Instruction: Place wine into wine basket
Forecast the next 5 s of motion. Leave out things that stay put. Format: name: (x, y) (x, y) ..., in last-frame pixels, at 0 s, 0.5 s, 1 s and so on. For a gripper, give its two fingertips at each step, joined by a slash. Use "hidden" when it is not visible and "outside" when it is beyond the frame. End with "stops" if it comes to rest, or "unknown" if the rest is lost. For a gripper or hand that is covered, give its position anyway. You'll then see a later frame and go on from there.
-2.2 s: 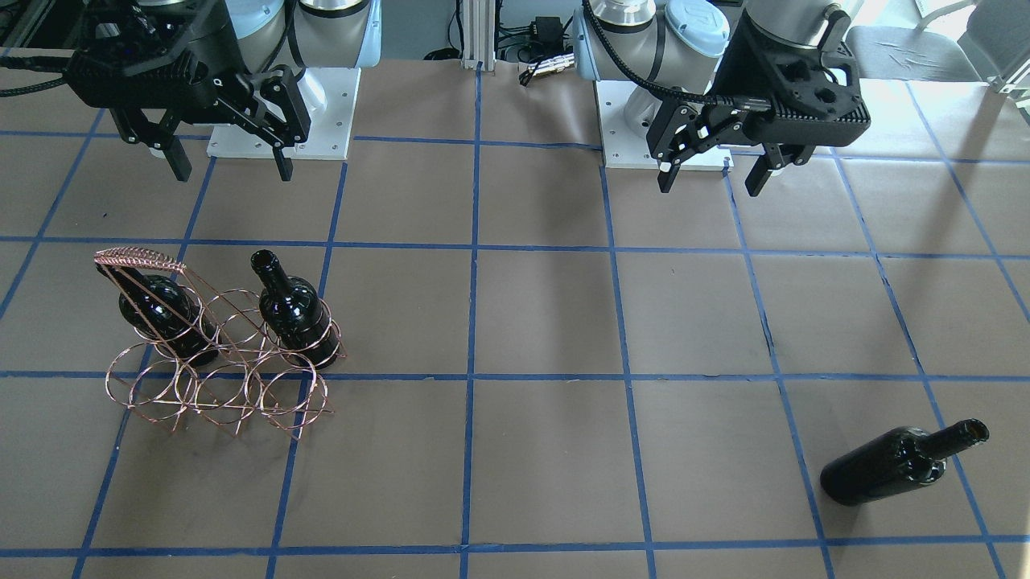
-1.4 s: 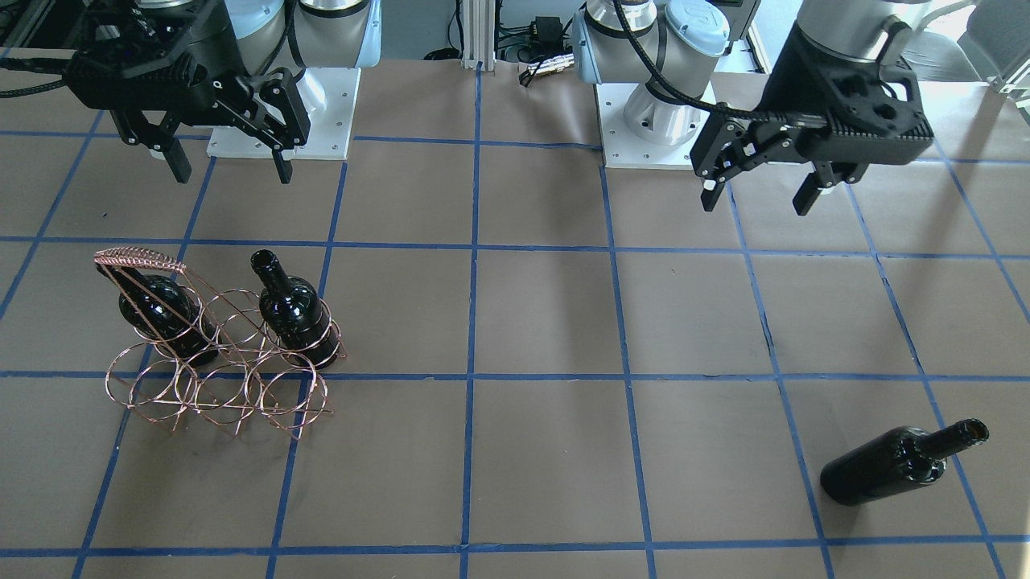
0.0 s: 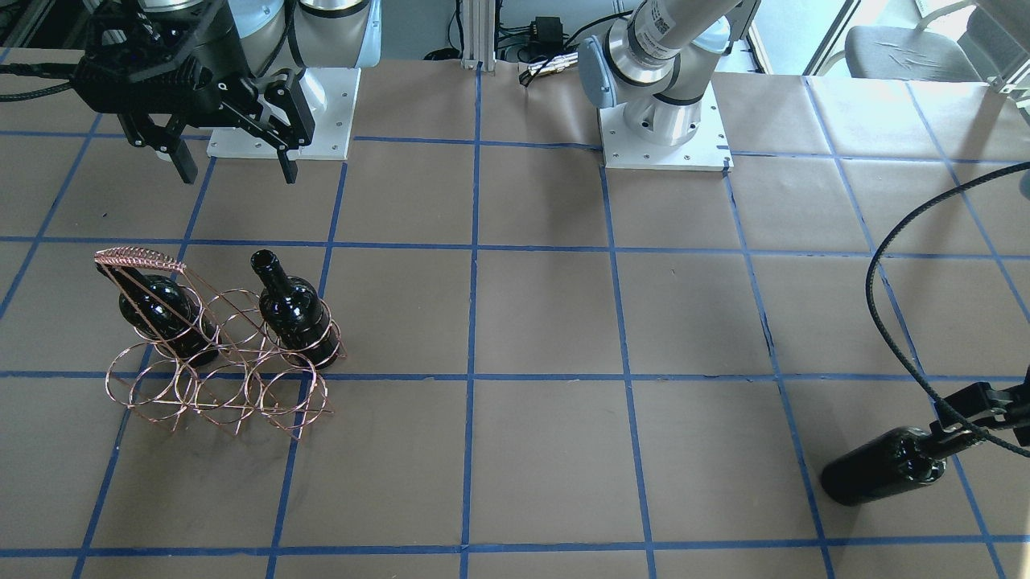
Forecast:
dark wine bottle: (896, 463) (896, 463) (816, 419) (725, 370) (635, 320) (549, 307) (520, 301) (510, 295) stops
robot's left gripper: (958, 422)/(891, 420) (939, 429)/(889, 428) (919, 421)/(895, 421) (835, 364)/(810, 365) (687, 284)/(663, 288) (556, 255)/(533, 260) (534, 248)/(511, 252) (533, 239)/(501, 244) (600, 213)/(534, 228) (697, 177)/(622, 180) (716, 173)/(640, 166)

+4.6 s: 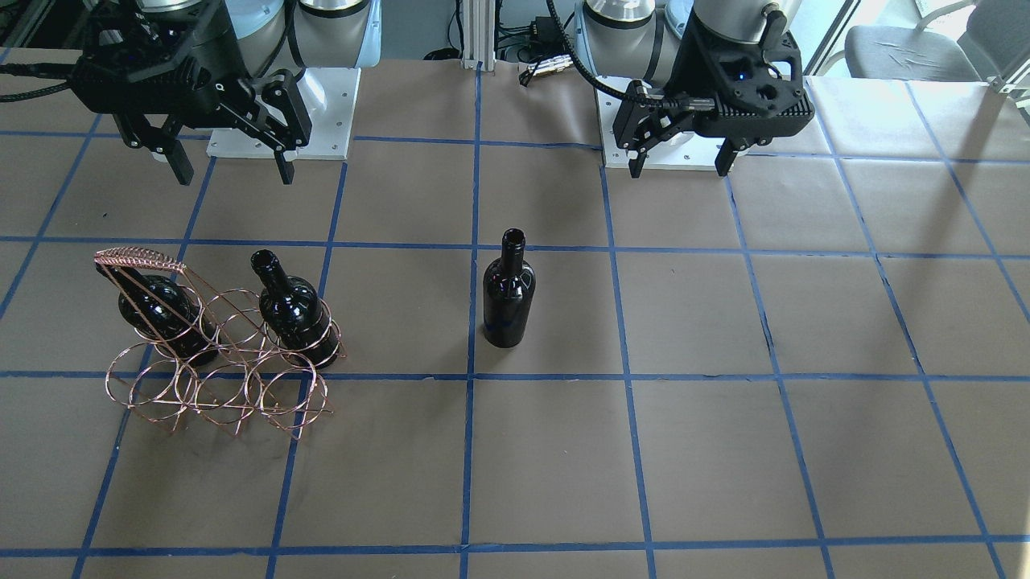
dark wine bottle: (509, 294) (509, 294) (509, 294) (509, 294) (509, 294) (509, 294) (509, 294) (508, 294) (507, 294) (493, 286) (425, 238)
robot's left gripper: (702, 175)/(627, 177) (717, 173)/(641, 166) (722, 178)/(646, 170) (725, 178)/(648, 172) (730, 179)/(654, 173) stops
robot's right gripper: (286, 178)/(192, 176) (301, 169)/(208, 168) (425, 158)/(341, 155) (536, 201)/(463, 193) (537, 227)/(469, 217) (532, 235)/(466, 225) (529, 247)/(472, 239) (524, 246)/(475, 239) (520, 245)/(478, 239) (509, 243)/(487, 240) (490, 224)/(467, 221)

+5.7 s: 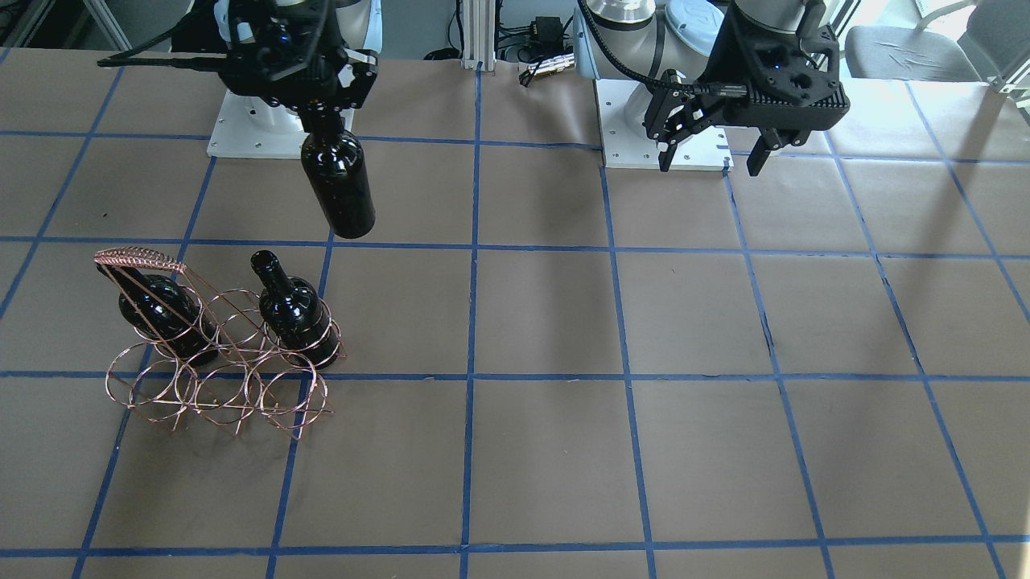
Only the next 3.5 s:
dark wine bottle: (336, 175) (295, 213) (254, 252) (212, 290) (221, 301) (228, 307) stops
robot's right gripper: (342, 119)/(314, 117) (215, 151)/(184, 150) (187, 213)/(156, 212) (183, 227)/(152, 227) (188, 236)/(158, 236) (201, 253)/(173, 254) (201, 255)/(174, 255) (208, 253)/(148, 252)

